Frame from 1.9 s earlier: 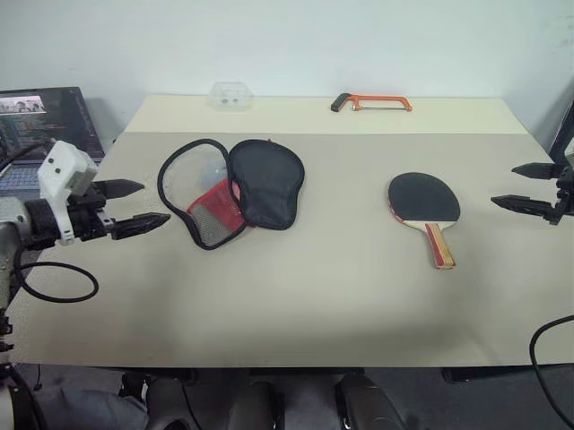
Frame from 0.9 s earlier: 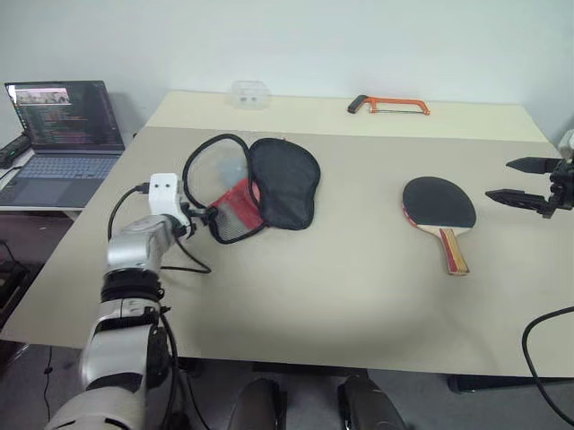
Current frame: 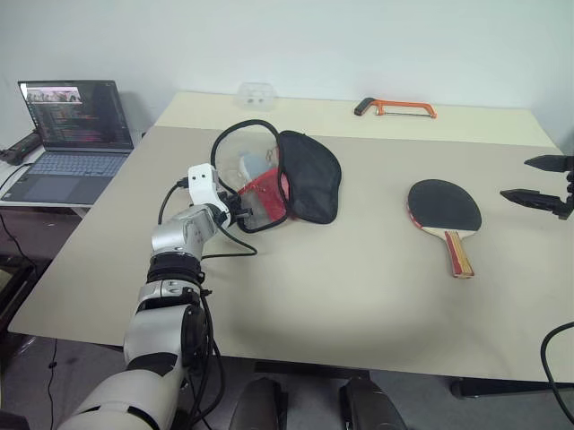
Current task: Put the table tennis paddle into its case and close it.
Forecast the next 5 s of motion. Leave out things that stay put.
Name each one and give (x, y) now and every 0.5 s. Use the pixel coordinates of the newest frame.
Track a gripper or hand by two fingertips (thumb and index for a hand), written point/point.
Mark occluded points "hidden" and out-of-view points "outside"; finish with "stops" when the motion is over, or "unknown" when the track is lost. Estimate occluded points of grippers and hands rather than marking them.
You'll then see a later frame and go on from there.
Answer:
red and black paddle case: (276, 176) (295, 171) (324, 168) (273, 184) (347, 210) (314, 196) (302, 186) (307, 184) (308, 182) (313, 186) (328, 179)
blue plush zipper charm: (255, 168) (272, 164) (324, 164) hidden (338, 178) (314, 170) (305, 166) (304, 165) (303, 165) (306, 165) (314, 165)
left gripper: (246, 210)/(252, 212) (256, 192)/(260, 196) (286, 190)/(291, 193) (209, 193)/(214, 195) (280, 201)/(285, 204) (247, 197)/(252, 199) (244, 199)/(249, 200) (253, 197)/(258, 198) (256, 196)/(261, 196) (264, 197)/(269, 198) (278, 182)/(283, 183)
right gripper: (524, 162)/(500, 193) (526, 159)/(500, 189) (537, 167)/(510, 196) (544, 168)/(516, 198) (538, 164)/(509, 193) (536, 164)/(507, 194) (527, 159)/(500, 189) (518, 159)/(492, 190) (510, 163)/(486, 195) stops

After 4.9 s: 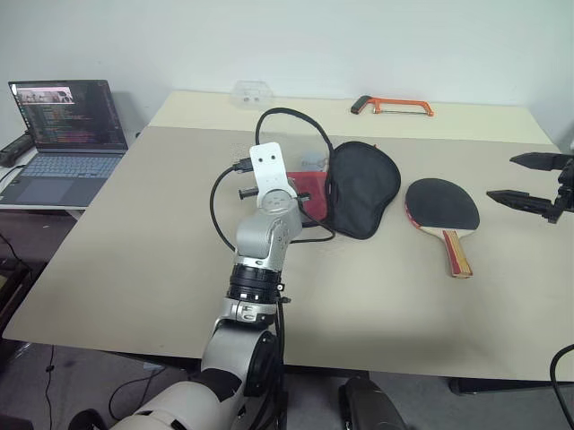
table tennis paddle: (443, 214) (443, 214) (443, 214) (442, 214) (440, 214) (442, 214) (449, 209) (434, 168) (395, 147) (373, 159) (374, 168)
red and black paddle case: (326, 178) (337, 182) stops
left gripper: (275, 181)/(281, 182) (288, 185)/(293, 186) (286, 190)/(302, 194) (289, 163)/(314, 169) (291, 135)/(326, 143) (275, 170)/(304, 195) (267, 169)/(294, 197) (260, 164)/(286, 194) stops
right gripper: (509, 159)/(486, 193) (508, 159)/(485, 192) (503, 159)/(482, 192) (493, 185)/(468, 205) (483, 211)/(455, 218) (467, 239)/(439, 240) (464, 236)/(445, 237) (443, 198)/(429, 199) (402, 177)/(389, 177) (378, 183)/(366, 181) (378, 188)/(366, 186)

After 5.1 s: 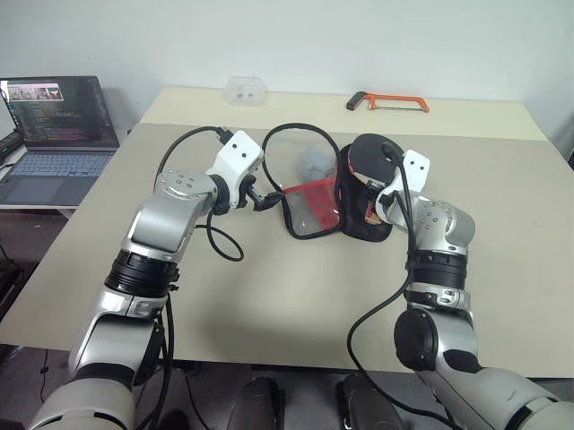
table tennis paddle: (375, 168) (368, 177) (366, 178) (364, 181) (368, 185) stops
red and black paddle case: (335, 185) (332, 185) (332, 185) (330, 185) (346, 183) (347, 182) (349, 183) (354, 183) (361, 185) (365, 189) (368, 194)
left gripper: (257, 166)/(284, 195) (257, 166)/(284, 196) (257, 167)/(283, 196) (257, 167)/(283, 197) (256, 167)/(281, 196) (251, 164)/(276, 193) (254, 183)/(272, 204) (283, 194)/(292, 204) (324, 185)/(326, 189) (327, 169)/(330, 178) (331, 153)/(335, 166)
right gripper: (379, 189)/(367, 186) (373, 196)/(360, 193) (371, 199)/(357, 197) (368, 201)/(351, 199) (370, 199)/(344, 199) (406, 177)/(373, 177) (460, 176)/(436, 191) (466, 182)/(448, 209) (459, 186)/(445, 216) (441, 192)/(435, 211) (423, 197)/(425, 205)

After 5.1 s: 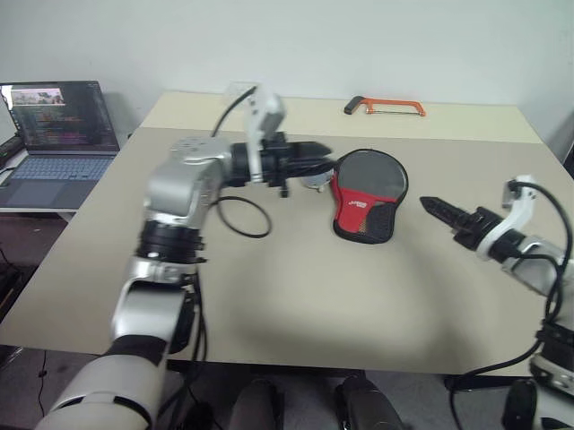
table tennis paddle: (370, 186) (375, 187) (366, 186) (363, 185) (361, 183) (360, 183) (361, 182) (365, 206) (363, 239) (355, 258) (351, 271)
red and black paddle case: (369, 194) (374, 195) (366, 193) (361, 192) (361, 190) (359, 190) (358, 189) (363, 216) (364, 251) (355, 271) (351, 286)
blue plush zipper charm: (317, 172) (322, 170) (313, 169) (312, 169) (311, 169) (310, 169) (309, 169) (315, 174) (323, 178) (326, 187) (320, 200)
left gripper: (332, 150)/(336, 164) (280, 197)/(286, 230) (266, 202)/(274, 240) (268, 200)/(277, 237) (266, 197)/(276, 235) (267, 196)/(277, 235) (267, 195)/(277, 235) (267, 198)/(276, 236) (275, 195)/(283, 235) stops
right gripper: (420, 198)/(422, 203) (400, 220)/(410, 237) (383, 223)/(388, 246) (357, 218)/(365, 236) (352, 211)/(361, 230) (349, 209)/(357, 226) (352, 218)/(355, 224) (367, 251)/(368, 257) (378, 290)/(378, 297) (370, 314)/(370, 321) (363, 331)/(363, 339)

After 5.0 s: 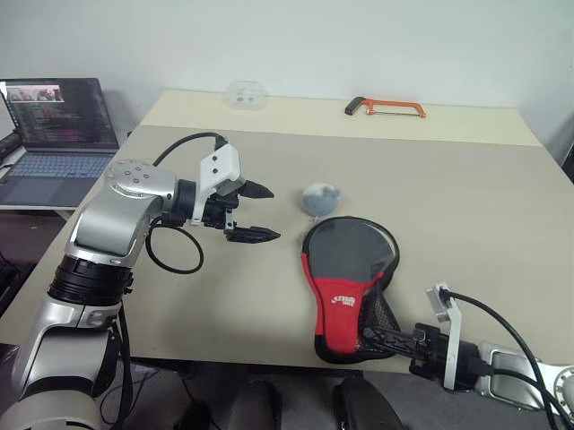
left gripper: (274, 196)/(281, 236) (274, 196)/(281, 236) (274, 196)/(281, 236) (270, 175)/(283, 210) (271, 170)/(285, 205) (274, 170)/(290, 205) (275, 171)/(290, 205) (286, 168)/(301, 202) (303, 162)/(319, 195) (318, 170)/(326, 204) (323, 189)/(326, 217)
right gripper: (363, 331)/(363, 339) (361, 340)/(361, 347) (386, 352)/(368, 370) (465, 221)/(447, 262) (357, 233)/(330, 262) (320, 242)/(298, 266) (333, 226)/(310, 253) (336, 227)/(315, 256) (336, 245)/(316, 270) stops

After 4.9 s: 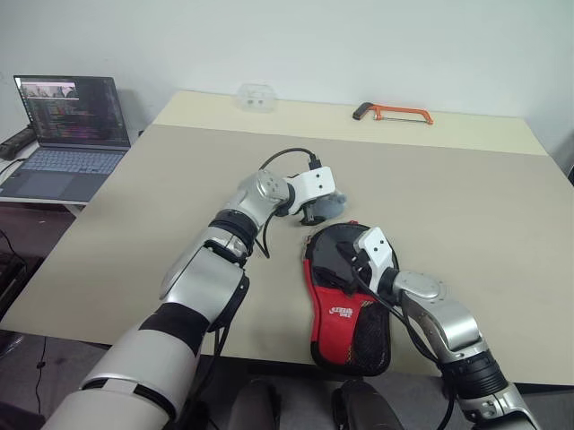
blue plush zipper charm: (327, 203) (326, 202) hidden hidden (387, 181) (397, 198) (401, 208) (402, 217) (403, 223) stops
left gripper: (322, 187)/(326, 219) (328, 194)/(329, 212) (327, 184)/(328, 198) (370, 182)/(370, 196) (390, 182)/(384, 195) (401, 197)/(393, 209) (405, 205)/(396, 218) (406, 207)/(395, 229) (401, 195)/(404, 233) (371, 170)/(382, 212) (336, 155)/(346, 194)
right gripper: (336, 245)/(317, 271) (341, 245)/(318, 270) (343, 246)/(319, 271) (344, 248)/(320, 272) (344, 251)/(320, 275) (343, 253)/(320, 277) (343, 255)/(319, 278) (342, 257)/(318, 280) (342, 258)/(317, 281) (342, 259)/(318, 283) (345, 261)/(322, 286)
human hand: outside outside outside (35, 161)/(63, 122) (47, 240)/(98, 197) (17, 321)/(85, 269) (3, 362)/(97, 301) (1, 348)/(89, 293) outside outside outside

